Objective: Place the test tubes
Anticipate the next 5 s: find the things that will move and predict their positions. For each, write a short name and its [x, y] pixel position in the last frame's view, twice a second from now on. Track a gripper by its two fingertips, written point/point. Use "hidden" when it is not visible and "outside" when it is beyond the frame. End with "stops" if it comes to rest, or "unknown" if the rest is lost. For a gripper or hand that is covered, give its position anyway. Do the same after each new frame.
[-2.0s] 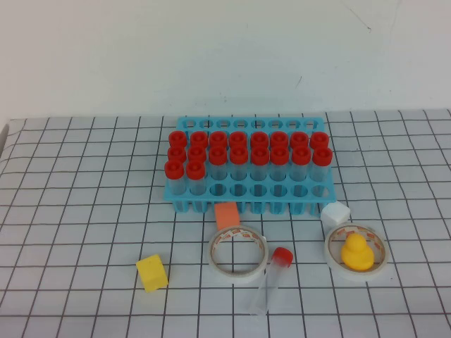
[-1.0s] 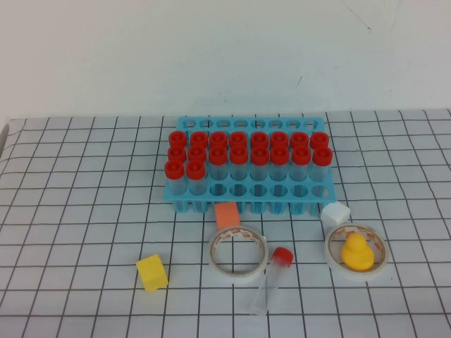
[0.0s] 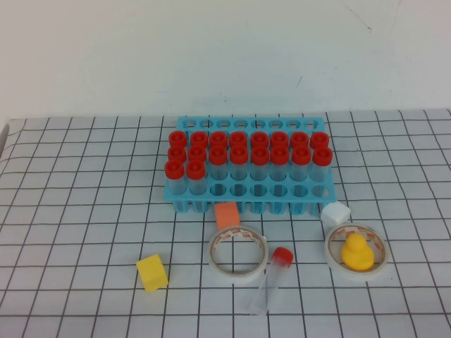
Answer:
clear test tube with red cap: [271, 281] [271, 281] [271, 281] [271, 281] [271, 281] [271, 281] [271, 281] [271, 281] [264, 278] [245, 269] [229, 223]
left gripper: outside [12, 320]/[14, 323] outside [102, 279]/[107, 287] [164, 266]/[182, 285] [221, 275]/[245, 292] [256, 280]/[288, 294] [260, 284]/[282, 293] [251, 283]/[266, 294] [221, 277]/[237, 301] [215, 238]/[244, 253]

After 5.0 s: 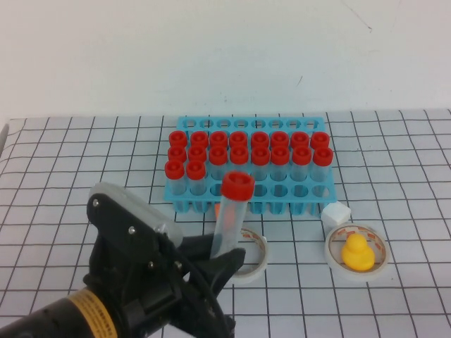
clear test tube with red cap: [229, 223] [255, 215] [273, 199] [283, 189] [282, 186] [291, 173] [313, 142] [318, 136] [308, 147] [291, 166] [279, 171]
left gripper: [215, 238]/[244, 253] [242, 229]/[272, 243] [261, 216]/[293, 230] [271, 208]/[305, 224] [270, 204]/[304, 220] [255, 211]/[286, 230] [217, 232]/[243, 258] [132, 302]/[156, 313] outside outside outside
right gripper: outside outside outside [265, 179]/[281, 142] [227, 170]/[239, 141] [237, 154]/[249, 129] [259, 119]/[275, 96] [264, 111]/[281, 89] [255, 126]/[271, 103] [240, 150]/[255, 127] [231, 155]/[246, 135]

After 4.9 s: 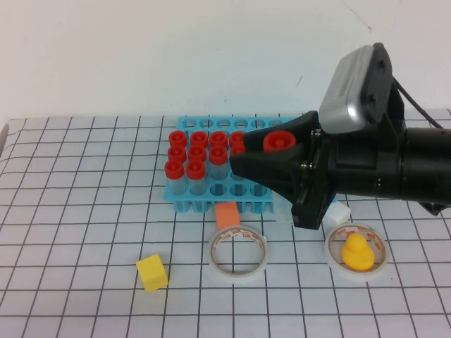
clear test tube with red cap: [281, 177] [268, 146] [236, 138] [223, 150] [220, 160] [217, 167] [215, 162] [216, 168] [217, 175] [218, 178] [218, 179]
right gripper: [231, 164]/[245, 141] [230, 119]/[253, 110] [203, 108]/[226, 100] [196, 120]/[217, 112] [196, 132]/[216, 123] [191, 141]/[211, 132] [189, 135]/[209, 125] [189, 141]/[208, 131] [190, 146]/[210, 136] [200, 127]/[218, 118] [215, 94]/[229, 86]

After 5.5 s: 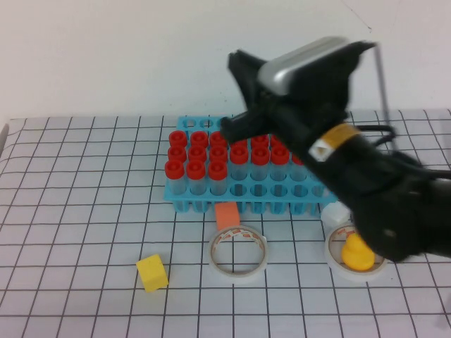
right gripper: [231, 61]/[240, 54] [336, 155]/[344, 145] [444, 265]/[449, 255] outside outside outside outside outside outside outside outside

